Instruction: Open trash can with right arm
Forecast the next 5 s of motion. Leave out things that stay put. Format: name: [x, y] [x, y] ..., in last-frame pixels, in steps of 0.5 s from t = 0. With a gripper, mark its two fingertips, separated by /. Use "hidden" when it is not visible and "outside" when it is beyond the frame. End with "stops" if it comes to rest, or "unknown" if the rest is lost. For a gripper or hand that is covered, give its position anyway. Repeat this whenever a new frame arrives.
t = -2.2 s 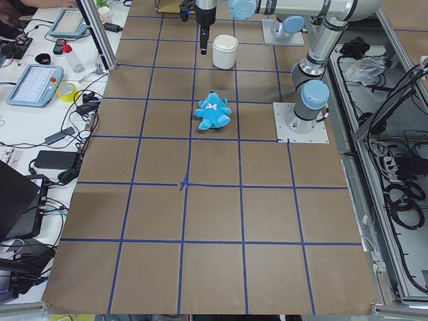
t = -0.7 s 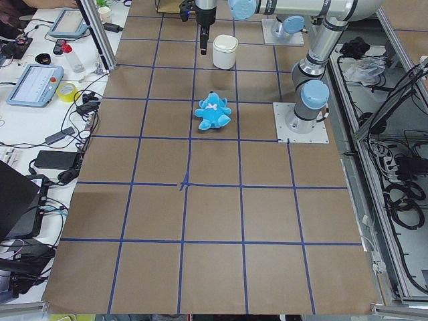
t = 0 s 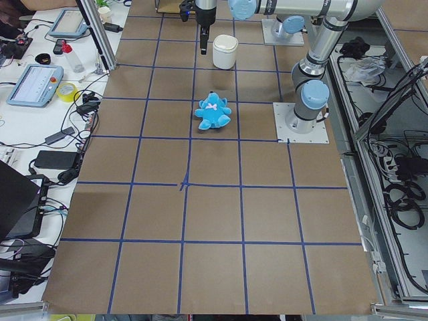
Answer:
robot's right gripper: outside outside outside outside [207, 3]/outside [218, 18]/[218, 16] [226, 30]/[226, 30] [230, 36]/[230, 36] [230, 39]/[230, 39] stops

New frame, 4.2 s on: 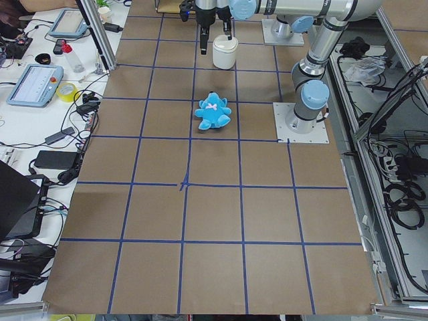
robot's right gripper: [229, 39]/[229, 39] [228, 40]/[228, 40] [227, 39]/[227, 39] [226, 33]/[226, 33] [221, 18]/[221, 18] outside outside outside outside outside outside

